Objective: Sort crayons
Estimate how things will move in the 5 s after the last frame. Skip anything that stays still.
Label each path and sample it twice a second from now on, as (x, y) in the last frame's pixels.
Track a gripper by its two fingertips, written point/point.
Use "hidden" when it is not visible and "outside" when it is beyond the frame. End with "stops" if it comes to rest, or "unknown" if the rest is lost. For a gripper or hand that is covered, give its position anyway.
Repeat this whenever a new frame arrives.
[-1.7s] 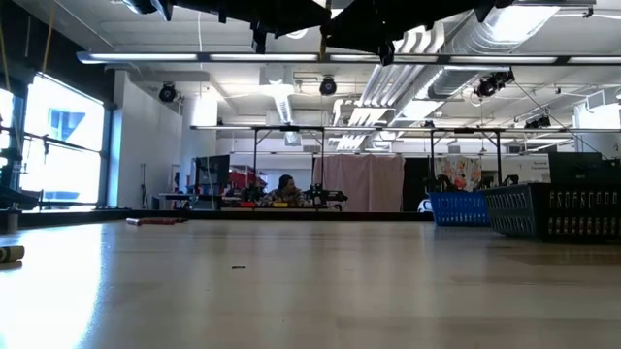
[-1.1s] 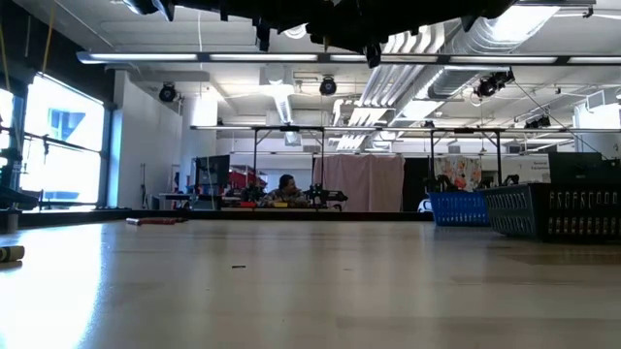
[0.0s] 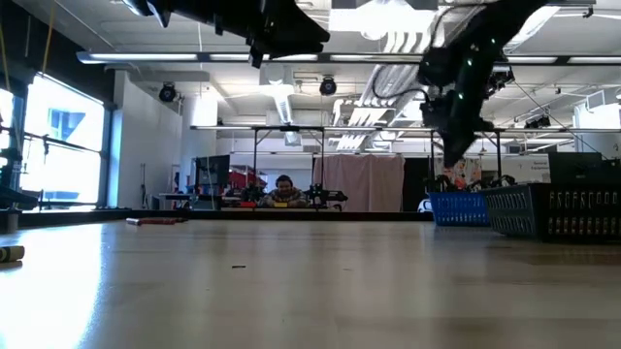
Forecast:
yellow crayon: (6, 254) (6, 254) (6, 254) (6, 254) (8, 257) (11, 262) (14, 267) stops
yellow crayon: hidden hidden hidden hidden hidden hidden hidden (288, 177) (383, 122) (453, 129) (462, 148)
robot's left gripper: (324, 48)/(329, 39) (318, 66)/(323, 58) (183, 164)/(189, 159) (17, 192)/(27, 181) outside outside outside (303, 164)/(303, 164) (394, 110)/(394, 110) (457, 112)/(457, 112) (458, 136)/(463, 134)
robot's right gripper: (446, 167)/(447, 167) (460, 193)/(465, 194) (417, 159)/(422, 163) (378, 121)/(381, 128) (380, 117)/(381, 124) (387, 132)/(388, 134) (382, 129)/(384, 131) (415, 88)/(418, 91) (419, 35)/(422, 39) stops

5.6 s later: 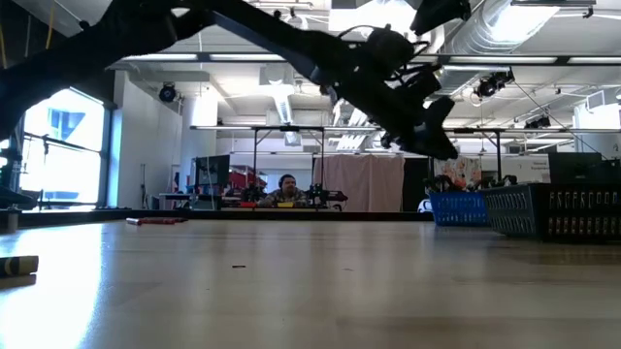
red crayon: (157, 221) (157, 221) (157, 221) (157, 221) (157, 221) (157, 221) (158, 222) (159, 222) (214, 210) (306, 156) (398, 101)
red crayon: (134, 222) (134, 222) (134, 222) (134, 222) (134, 222) (134, 222) (125, 222) (115, 223) stops
robot's left gripper: (445, 156)/(452, 155) (324, 184)/(327, 184) (184, 155)/(188, 154) (131, 147)/(137, 147) (149, 156)/(153, 159) (155, 194)/(157, 198) (160, 218)/(161, 221) (160, 223)/(160, 223) (230, 200)/(230, 200) (346, 121)/(346, 121) (425, 54)/(425, 54)
robot's right gripper: (412, 31)/(415, 36) (421, 37)/(423, 43) (408, 63)/(410, 67) (401, 101)/(403, 104) (398, 116)/(399, 119) (400, 117)/(400, 119) (398, 116)/(398, 119) (405, 116)/(405, 119) (416, 79)/(417, 84) (447, 99)/(449, 105) (465, 84)/(466, 93)

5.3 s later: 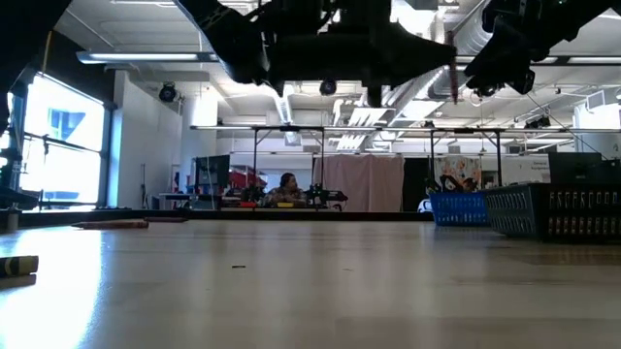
red crayon: (453, 68) (521, 100) hidden hidden hidden hidden hidden hidden hidden hidden hidden
red crayon: (111, 225) (111, 225) (111, 225) (111, 225) (111, 225) (111, 225) (111, 225) (111, 225) (111, 225) (119, 223) (141, 217)
robot's left gripper: (452, 57)/(452, 57) (527, 84)/(527, 84) (532, 116)/(540, 110) (442, 142)/(448, 138) (200, 171)/(201, 171) (122, 187)/(123, 189) (122, 199)/(124, 200) (123, 199)/(124, 201) (118, 208)/(120, 210) (122, 221)/(125, 224) (120, 226)/(120, 226)
robot's right gripper: (467, 78)/(467, 88) (465, 75)/(466, 86) (470, 80)/(470, 90) (479, 90)/(479, 99) (480, 99)/(481, 106) (469, 95)/(473, 102) (462, 93)/(465, 100) (457, 113)/(461, 119) (453, 117)/(457, 123) stops

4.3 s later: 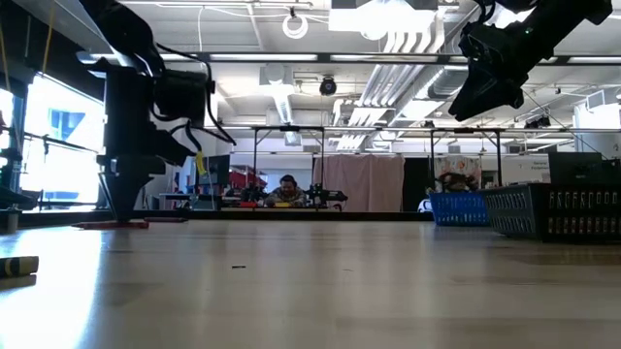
red crayon: (111, 225) (132, 219) (153, 213) (257, 129) (341, 61) (348, 59) (355, 58) (356, 57) (373, 68) (395, 81) (486, 122)
robot's left gripper: (122, 217)/(125, 219) (119, 226)/(121, 227) (165, 206)/(165, 206) (320, 94)/(320, 94) (344, 57)/(344, 57) (357, 57)/(357, 57) (358, 50)/(358, 50) (358, 50)/(358, 50) (361, 47)/(361, 47) (360, 48)/(365, 42) (362, 63)/(367, 55)
robot's right gripper: (452, 116)/(456, 121) (452, 116)/(456, 121) (450, 114)/(454, 120) (421, 89)/(423, 97) (372, 70)/(374, 81) (364, 67)/(365, 79) (361, 56)/(362, 72) (349, 53)/(350, 69) (349, 63)/(349, 66) (361, 78)/(361, 79) (489, 132)/(489, 132)

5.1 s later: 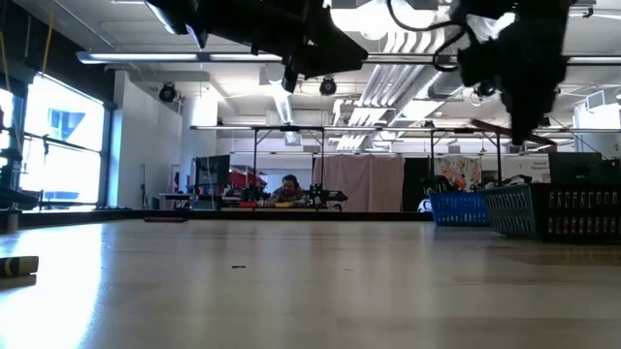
dark red crayon: (166, 220) (166, 220) (166, 220) (166, 220) (166, 220) (166, 220) (165, 220) (163, 220) (211, 194) (297, 113) (318, 76)
robot's left gripper: (362, 64)/(367, 57) (350, 87)/(355, 80) (87, 153)/(91, 147) (92, 157)/(98, 157) (178, 169)/(180, 171) (183, 188)/(185, 189) (165, 212)/(166, 215) (165, 220)/(166, 221) (206, 195)/(206, 195) (303, 112)/(303, 112) (320, 75)/(320, 75)
robot's right gripper: (513, 144)/(513, 144) (551, 160)/(551, 164) (512, 137)/(510, 144) (486, 137)/(483, 142) (470, 129)/(469, 135) (453, 125)/(453, 130) (431, 130)/(433, 133) (430, 131)/(432, 135) (398, 112)/(401, 116) (352, 79)/(357, 86) (346, 60)/(349, 69)

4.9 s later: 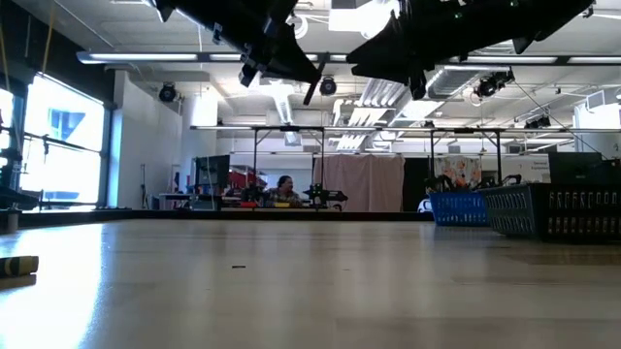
dark red crayon: (317, 79) (322, 67) (325, 60) (331, 68) (377, 81) hidden hidden hidden hidden hidden hidden
robot's left gripper: (319, 79)/(319, 79) (324, 67)/(324, 67) (331, 57)/(331, 57) (330, 59)/(330, 59) (326, 65)/(330, 61) (311, 92)/(315, 89) (303, 105)/(307, 103) (302, 108)/(306, 104) (153, 138)/(157, 131) outside outside
robot's right gripper: (347, 63)/(350, 72) (343, 42)/(344, 53) (327, 42)/(330, 60) (301, 46)/(302, 50) (346, 78)/(346, 79) (533, 54)/(533, 54) outside outside outside outside outside

